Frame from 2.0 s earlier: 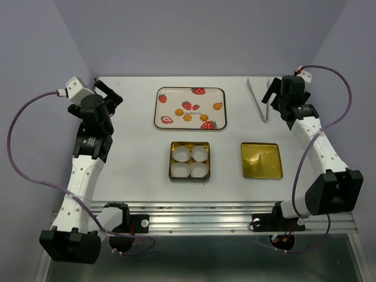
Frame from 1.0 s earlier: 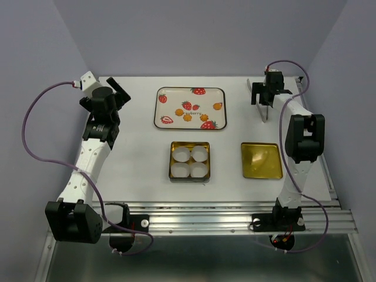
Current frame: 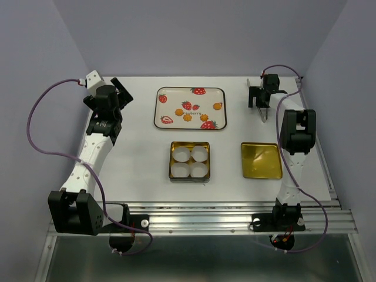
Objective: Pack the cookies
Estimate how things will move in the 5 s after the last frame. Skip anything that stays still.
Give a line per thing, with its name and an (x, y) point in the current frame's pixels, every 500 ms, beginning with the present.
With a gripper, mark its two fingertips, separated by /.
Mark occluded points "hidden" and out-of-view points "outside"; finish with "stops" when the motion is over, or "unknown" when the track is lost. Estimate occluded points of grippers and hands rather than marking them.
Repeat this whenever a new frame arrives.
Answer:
metal tongs: (260, 100) (260, 100) (259, 99) (260, 99) (259, 86) (231, 103) (228, 107) (227, 109) (226, 111) stops
robot's right gripper: (253, 106)/(270, 106) (253, 105)/(269, 106) (254, 104)/(267, 105) (258, 105)/(266, 106) (261, 86)/(269, 87) (228, 109)/(235, 107) (228, 113)/(236, 111) (228, 113)/(236, 111) (227, 116)/(235, 114) stops

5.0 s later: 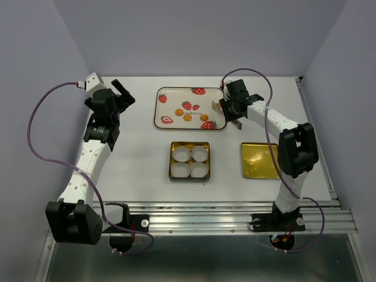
metal tongs: (226, 114) (224, 111) (209, 137) (207, 153) (212, 158) (214, 159) (213, 159) (213, 155) (213, 124) stops
teardrop-shaped orange cookie: (218, 106) (214, 102) (193, 129) (190, 145) (197, 151) (199, 152) (199, 153) stops
robot's left gripper: (110, 103)/(127, 92) (113, 105)/(130, 94) (125, 109)/(142, 100) (133, 110)/(150, 102) (133, 111)/(150, 102) (134, 112)/(151, 103) (132, 112)/(150, 104) (131, 112)/(149, 103) (131, 109)/(149, 101) stops
robot's right gripper: (228, 119)/(234, 116) (225, 116)/(231, 114) (211, 143)/(216, 139) (210, 158)/(216, 154) (215, 162)/(220, 158) (217, 163)/(222, 159) (216, 164)/(223, 159) (214, 161)/(222, 155) (212, 128)/(222, 124) stops

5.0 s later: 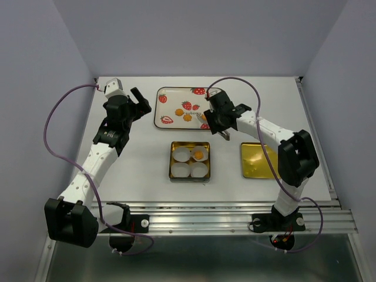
metal tongs: (213, 125) (213, 123) (213, 119) (215, 118) (217, 121) (214, 124) (203, 142) (202, 149) (202, 148) (200, 148) (198, 149)
flower-shaped orange cookie: (204, 118) (203, 118) (202, 117) (201, 114) (202, 119) (193, 122) (178, 145) (182, 155) stops
robot's right gripper: (214, 129)/(223, 126) (215, 127)/(221, 124) (215, 122)/(221, 120) (216, 121)/(221, 119) (221, 126)/(226, 124) (216, 128)/(221, 126) (204, 145)/(208, 143) (205, 153)/(209, 150) (203, 152)/(207, 149) (202, 151)/(206, 149) (199, 152)/(207, 148)

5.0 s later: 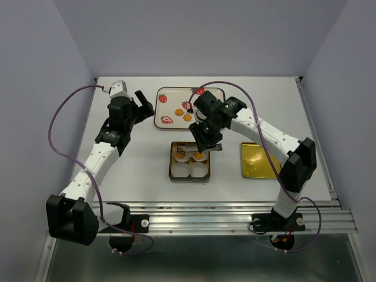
metal tongs: (198, 149) (197, 144) (198, 120) (197, 119) (197, 121) (198, 121) (202, 120) (206, 129) (209, 145) (206, 160) (202, 166)
flower-shaped orange cookie: (187, 118) (187, 118) (187, 118) (187, 118) (187, 118) (188, 117) (189, 114) (189, 122) (188, 139) (182, 156) (179, 166)
robot's right gripper: (199, 152)/(207, 148) (198, 150)/(205, 145) (199, 123)/(208, 119) (197, 123)/(207, 119) (198, 125)/(206, 121) (200, 125)/(206, 121) (203, 122)/(209, 119) (208, 129)/(214, 126) (211, 148)/(216, 144) (209, 166)/(212, 161) (205, 171)/(208, 166)

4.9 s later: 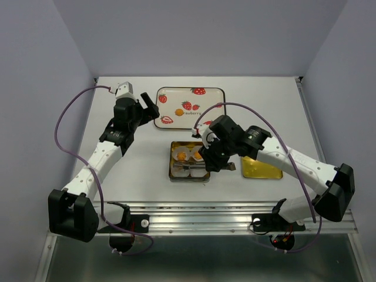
metal tongs: (203, 166) (201, 168) (199, 165) (199, 164) (201, 165) (204, 166) (209, 156) (196, 126) (191, 120) stops
robot's right gripper: (206, 170)/(209, 165) (205, 172)/(208, 167) (202, 169)/(205, 164) (202, 169)/(205, 165) (204, 170)/(207, 165) (206, 171)/(212, 163) (207, 162)/(213, 155) (196, 126)/(205, 121) (192, 124)/(200, 119) (189, 125)/(198, 119) (191, 125)/(197, 120)

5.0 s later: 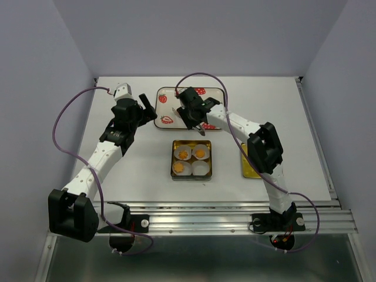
metal tongs: (189, 120) (194, 117) (206, 129) (217, 158) (218, 166) (218, 169) (217, 167) (217, 162) (220, 145) (247, 105) (253, 99)
round orange cookie: (179, 112) (183, 108) (190, 117) (195, 150) (198, 161) (200, 166) stops
robot's left gripper: (135, 116)/(153, 109) (135, 116)/(153, 109) (139, 116)/(157, 109) (144, 117)/(162, 110) (140, 118)/(158, 112) (139, 119)/(158, 113) (139, 119)/(157, 113) (139, 119)/(157, 112) (139, 118)/(158, 111) (144, 118)/(162, 112) (146, 116)/(163, 111)
robot's right gripper: (191, 125)/(197, 120) (192, 122)/(197, 119) (210, 134)/(216, 130) (219, 164)/(224, 160) (220, 173)/(225, 169) (220, 172)/(225, 169) (219, 172)/(226, 167) (220, 167)/(227, 162) (221, 148)/(227, 144) (251, 94)/(256, 94) (251, 105)/(259, 104)

